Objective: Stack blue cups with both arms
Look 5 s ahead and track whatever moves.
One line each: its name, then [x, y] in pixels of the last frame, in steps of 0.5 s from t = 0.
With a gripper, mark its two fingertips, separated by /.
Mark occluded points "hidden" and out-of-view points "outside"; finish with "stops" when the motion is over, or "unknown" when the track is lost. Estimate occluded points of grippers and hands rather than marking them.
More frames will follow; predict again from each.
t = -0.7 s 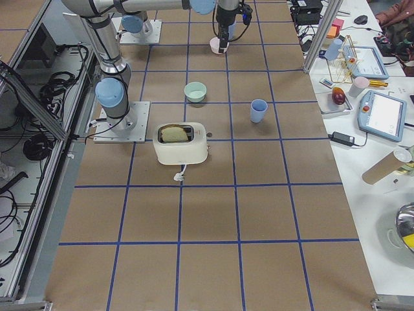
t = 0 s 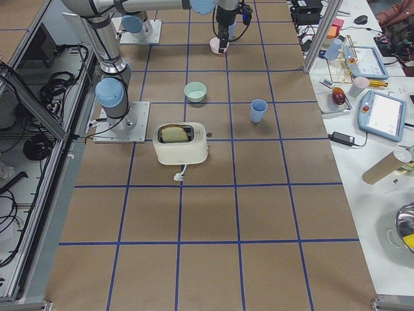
blue cup: [258, 111] [258, 111] [258, 111] [258, 111] [258, 111] [258, 111] [258, 111] [258, 111] [257, 111] [257, 104] [257, 98]
blue cup: [229, 29] [229, 29] [229, 29] [229, 29] [229, 29] [229, 29] [235, 32] [242, 35] [249, 39] hidden hidden
left gripper: outside outside outside outside outside [230, 30]/[231, 24] [236, 32]/[237, 27] [244, 34]/[244, 30] [252, 37]/[251, 34] [253, 34]/[250, 30] [254, 31]/[249, 27]
right gripper: [221, 53]/[223, 49] [222, 54]/[223, 50] [223, 55]/[224, 51] [227, 61]/[229, 57] [244, 82]/[245, 77] [260, 102]/[261, 98] [262, 111]/[263, 106] [259, 116]/[260, 112] [256, 121]/[257, 116] [257, 112]/[259, 108] [258, 104]/[260, 100]

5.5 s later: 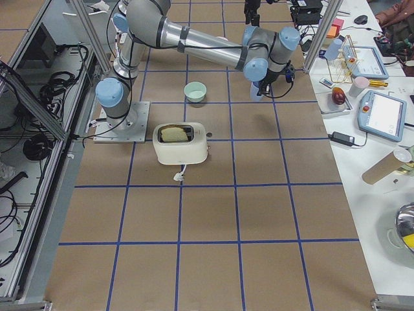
blue cup: [257, 91] [252, 54] [251, 49] [251, 48] [251, 49] [251, 51] [252, 53] [252, 55] stops
right gripper: [259, 95]/[261, 92] [253, 59]/[254, 55] [251, 54]/[252, 50] [251, 52]/[251, 48] [250, 52]/[251, 48] [252, 53]/[252, 49] [253, 54]/[254, 50] [255, 55]/[257, 51] [247, 56]/[248, 51] [232, 57]/[234, 52] [224, 60]/[226, 55]

